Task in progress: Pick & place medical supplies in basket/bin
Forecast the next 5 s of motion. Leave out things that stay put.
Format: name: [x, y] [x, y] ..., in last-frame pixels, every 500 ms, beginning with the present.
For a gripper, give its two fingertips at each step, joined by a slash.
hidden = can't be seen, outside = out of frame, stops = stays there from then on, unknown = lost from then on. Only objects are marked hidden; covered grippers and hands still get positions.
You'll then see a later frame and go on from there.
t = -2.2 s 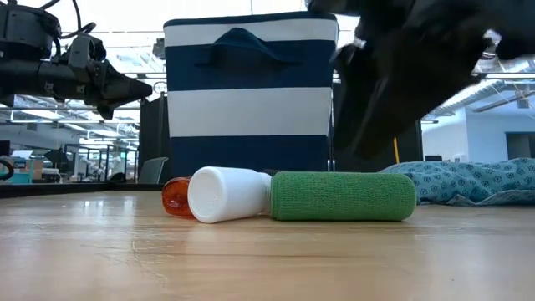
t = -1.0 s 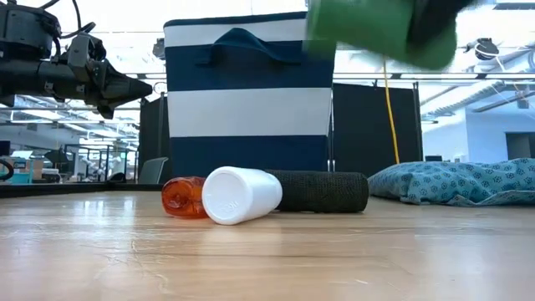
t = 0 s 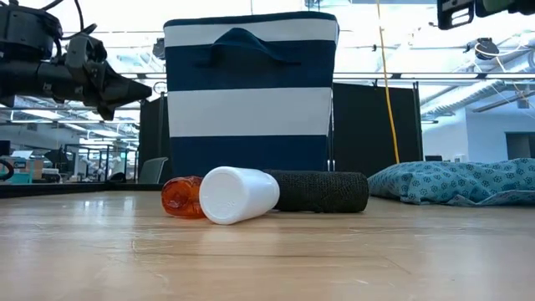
green bandage roll: hidden [508, 25] hidden [294, 5] hidden hidden hidden hidden hidden hidden hidden
robot's right gripper: outside outside/[485, 7] outside [319, 9]/[318, 12] [280, 58]/[280, 59] [278, 120]/[278, 120] [297, 172]/[296, 172] [294, 171]/[293, 170] [282, 97]/[283, 96] [317, 5]/[315, 8] [349, 31]/[349, 31]

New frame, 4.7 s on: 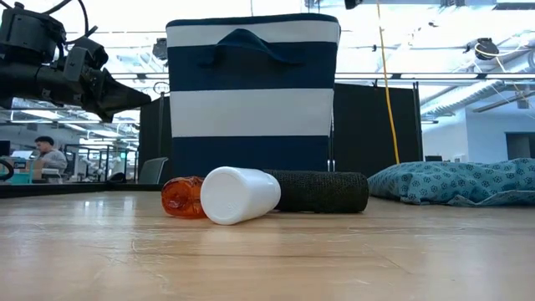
orange translucent bottle: [193, 196] [193, 196] [193, 196] [193, 196] [193, 196] [193, 196] [193, 196] [193, 196] [193, 196] [186, 190] [149, 42]
black bandage roll: [313, 191] [313, 191] [313, 191] [313, 191] [313, 191] [313, 191] [313, 191] [313, 191] [313, 191] [324, 191] [325, 191]
white pill bottle: [240, 195] [240, 195] [240, 195] [240, 195] [240, 195] [240, 195] [241, 195] [245, 194] [249, 194] [260, 195] [266, 195]
robot's left gripper: [152, 100]/[151, 99] [152, 100]/[151, 99] [152, 100]/[151, 99] [150, 30]/[149, 28] outside [237, 10]/[238, 6] [216, 131]/[224, 128] [213, 156]/[232, 152] [211, 204]/[227, 210] [207, 204]/[210, 210] [174, 83]/[167, 73]
robot's right gripper: outside [359, 60]/[359, 60] [371, 85]/[371, 85] stops

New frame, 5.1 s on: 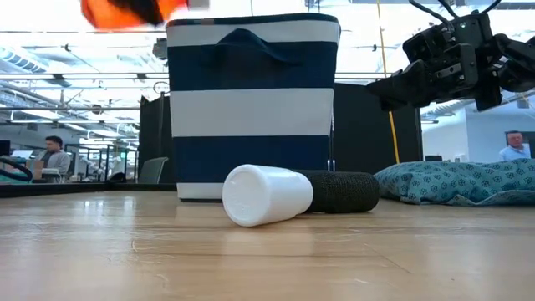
orange translucent bottle: [140, 6] [109, 10] [79, 14] [92, 0] hidden hidden hidden hidden hidden hidden hidden
robot's left gripper: [162, 30]/[150, 11] outside [101, 3]/outside outside outside [255, 64]/[258, 61] [269, 122]/[269, 123] [272, 169]/[271, 170] [270, 154]/[270, 155] [224, 28]/[217, 20] [169, 32]/[169, 31]

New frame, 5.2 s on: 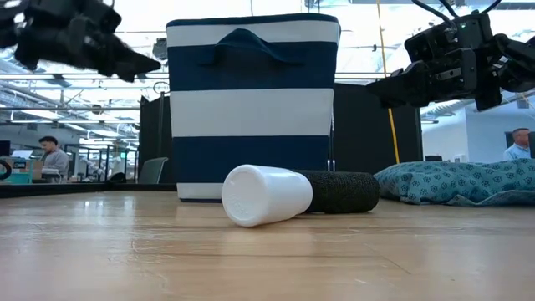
black bandage roll: [325, 191] [325, 191] [325, 191] [325, 191] [325, 191] [325, 192] [328, 188] [345, 144] [392, 32] [397, 58] [396, 74]
white pill bottle: [267, 195] [267, 195] [267, 195] [267, 195] [267, 195] [267, 195] [278, 198] [317, 200] [307, 201] [280, 201] [249, 202]
robot's left gripper: [161, 64]/[161, 64] [146, 60]/[146, 60] [147, 80]/[147, 80] stops
robot's right gripper: [372, 88]/[372, 88] [372, 88]/[372, 88] [365, 75]/[365, 75] outside [383, 73]/[358, 81] [383, 158]/[355, 153] [374, 202]/[345, 191] [371, 158]/[360, 157] [404, 18]/[391, 26] [417, 79]/[408, 85] [366, 33]/[360, 40]

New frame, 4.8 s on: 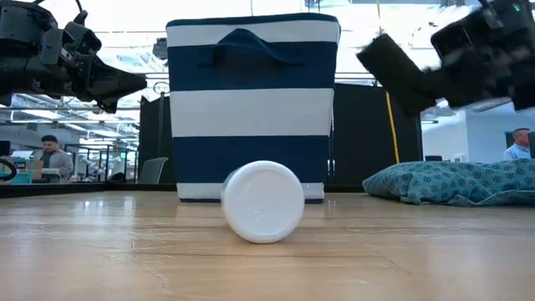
white pill bottle: [262, 201] [230, 202] [236, 202] [264, 201] [283, 201] [298, 201] [304, 201] [305, 201] [298, 201] [292, 201] [287, 201]
robot's left gripper: [147, 83]/[145, 81] [147, 83]/[145, 81] [147, 82]/[145, 80] [147, 83]/[145, 81] [147, 83]/[145, 81] [147, 84]/[145, 81] [147, 87]/[145, 84] [146, 88]/[145, 86] [144, 69]/[141, 67] outside outside
robot's right gripper: [404, 74]/[396, 80] outside [270, 18]/[270, 22] [257, 109]/[257, 109] [274, 170]/[273, 170] [278, 174]/[277, 174] [275, 86]/[278, 89] outside [397, 23]/[397, 23] [403, 60]/[403, 60] [410, 75]/[410, 75]

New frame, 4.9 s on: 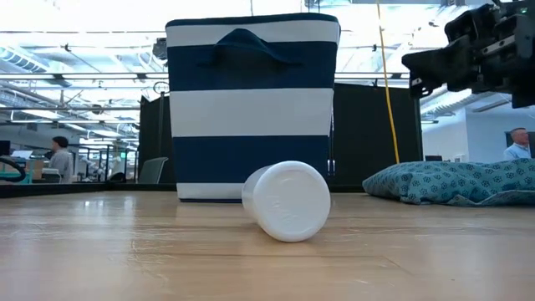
white pill bottle: [287, 201] [290, 201] [291, 201] [290, 201] [290, 201] [288, 168] hidden hidden hidden [132, 5] [137, 2]
robot's left gripper: outside outside outside [321, 134]/[222, 163] [333, 177]/[239, 205] [301, 189]/[252, 202] outside outside outside [141, 5]/outside [142, 3]/outside
robot's right gripper: [409, 72]/[409, 72] [410, 76]/[410, 76] [410, 78]/[410, 78] [410, 82]/[410, 82] [411, 87]/[411, 87] stops

